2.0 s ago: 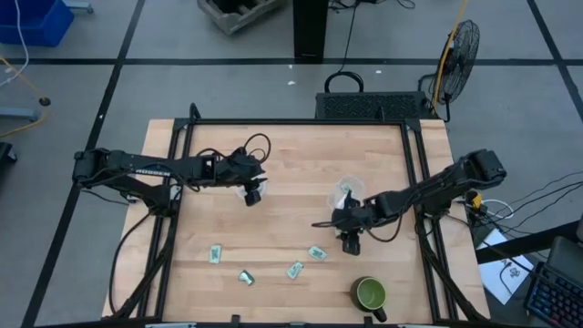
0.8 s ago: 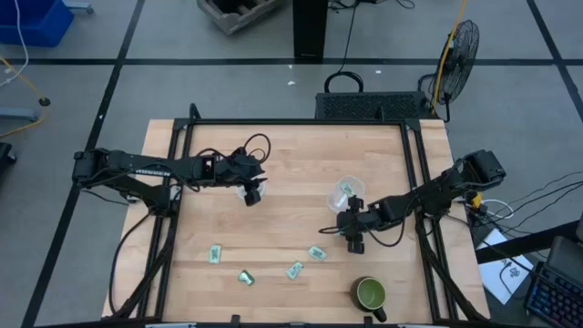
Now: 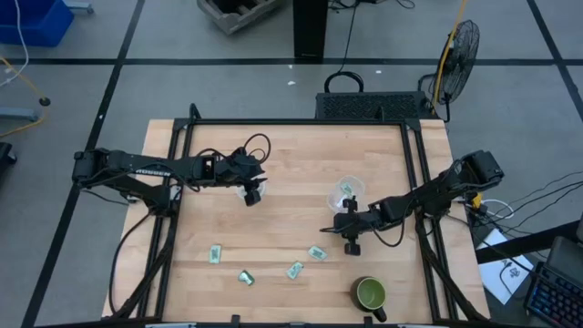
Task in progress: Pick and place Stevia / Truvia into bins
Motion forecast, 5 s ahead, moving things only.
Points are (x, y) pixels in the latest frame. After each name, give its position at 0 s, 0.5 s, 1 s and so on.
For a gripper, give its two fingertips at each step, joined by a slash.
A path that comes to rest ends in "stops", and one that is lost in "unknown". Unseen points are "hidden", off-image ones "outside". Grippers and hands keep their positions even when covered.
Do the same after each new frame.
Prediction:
green and white sweetener packet: (341, 230) hidden hidden hidden hidden hidden hidden hidden (348, 200) stops
robot's left gripper: (265, 172)/(266, 179) (265, 173)/(266, 179) (265, 172)/(267, 179) (265, 172)/(267, 179) (265, 172)/(266, 179) (264, 192)/(264, 199) (226, 224)/(227, 229) (208, 235)/(214, 243) (209, 245)/(218, 254) (206, 254)/(216, 261) (208, 254)/(219, 261)
robot's right gripper: (333, 232)/(333, 232) (330, 206)/(330, 206) (345, 192)/(345, 191) (345, 196)/(346, 195) (344, 196)/(346, 192) (324, 191)/(326, 185) (323, 198)/(324, 193) (319, 185)/(320, 179) (318, 161)/(320, 154) (321, 148)/(325, 141) (319, 149)/(322, 143)

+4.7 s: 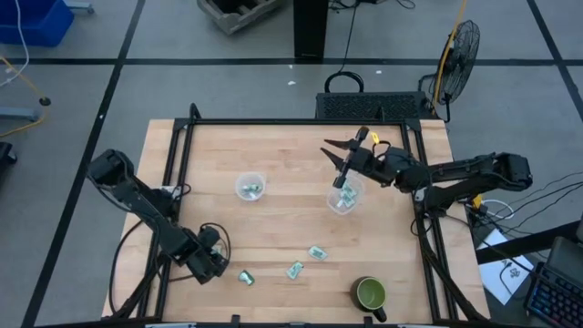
green and white sweetener packet: (215, 254) (215, 254) (216, 253) (218, 250) hidden hidden (256, 185) (256, 187) (255, 188) hidden hidden
robot's left gripper: (206, 255)/(217, 262) (209, 253)/(220, 259) (210, 252)/(219, 259) (215, 251)/(220, 254) (223, 245)/(224, 246) (241, 202)/(243, 203) (250, 189)/(251, 191) (248, 188)/(251, 192) (261, 186)/(263, 191) (266, 199)/(267, 204) (272, 204)/(272, 210)
robot's right gripper: (322, 146)/(325, 139) (321, 153)/(323, 147) (320, 163)/(322, 157) (321, 163)/(323, 157) (318, 158)/(320, 152) (317, 155)/(319, 149) (318, 157)/(320, 151) (319, 160)/(321, 155) (317, 168)/(319, 161) (310, 206)/(309, 193) (316, 244)/(314, 230)

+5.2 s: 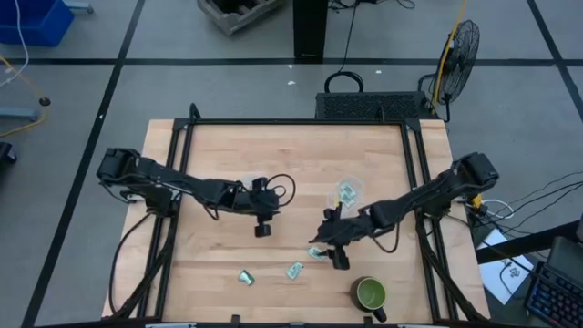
robot's right gripper: (317, 255)/(315, 240) (318, 257)/(317, 243) (319, 260)/(317, 247) (319, 258)/(317, 249) (313, 250)/(313, 249) (314, 252)/(312, 246) (310, 259)/(306, 247) (309, 256)/(307, 250) (307, 249)/(307, 249) (328, 195)/(328, 194) (345, 195)/(345, 195)

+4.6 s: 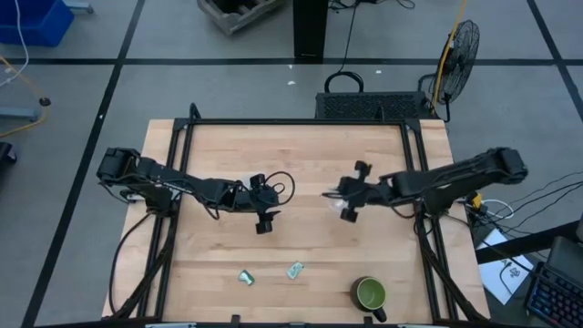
robot's left gripper: (278, 197)/(280, 211) (278, 197)/(280, 211) (279, 197)/(281, 211) (286, 214)/(285, 228) (275, 243)/(269, 257) (247, 274)/(240, 288) (251, 274)/(245, 288) (255, 273)/(250, 287) (254, 277)/(249, 288) (254, 276)/(253, 277) (256, 207)/(255, 210)
robot's right gripper: (336, 189)/(336, 189) (344, 197)/(344, 197) (339, 202)/(340, 195) (325, 203)/(325, 195) (312, 246)/(308, 237) (310, 247)/(306, 238) (309, 245)/(305, 236) (306, 236)/(303, 227) stops

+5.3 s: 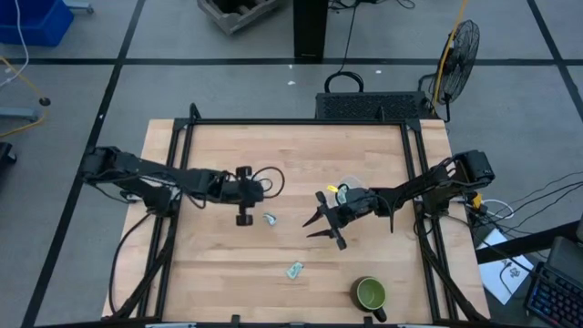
robot's left gripper: (260, 197)/(260, 198) (266, 210)/(265, 220) (273, 219)/(272, 226) (272, 223)/(272, 230) (272, 221)/(272, 227) (273, 221)/(272, 227) (272, 220)/(272, 226) (274, 219)/(274, 219) (260, 189)/(260, 189) (253, 182)/(253, 183) (252, 182)/(252, 183)

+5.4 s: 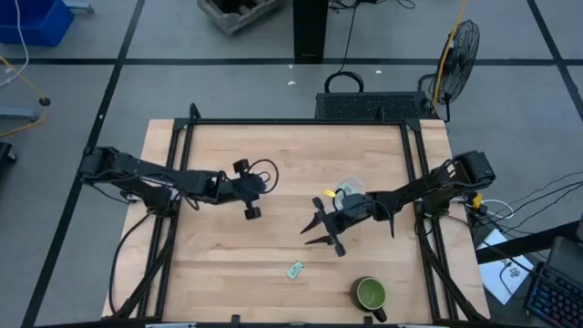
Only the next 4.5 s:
green and white sweetener packet: (294, 270) (294, 270) (294, 269) (293, 268) (292, 264) (291, 261) (319, 227) (342, 199) stops
robot's left gripper: (265, 186)/(265, 187) (268, 188)/(270, 197) stops
robot's right gripper: (305, 243)/(301, 233) (299, 263)/(293, 251) (298, 272)/(292, 261) (298, 263)/(292, 252) (297, 263)/(293, 257) (292, 257)/(292, 256) (305, 224)/(305, 224) (346, 191)/(346, 190) (343, 199)/(343, 197) (337, 198)/(338, 190)

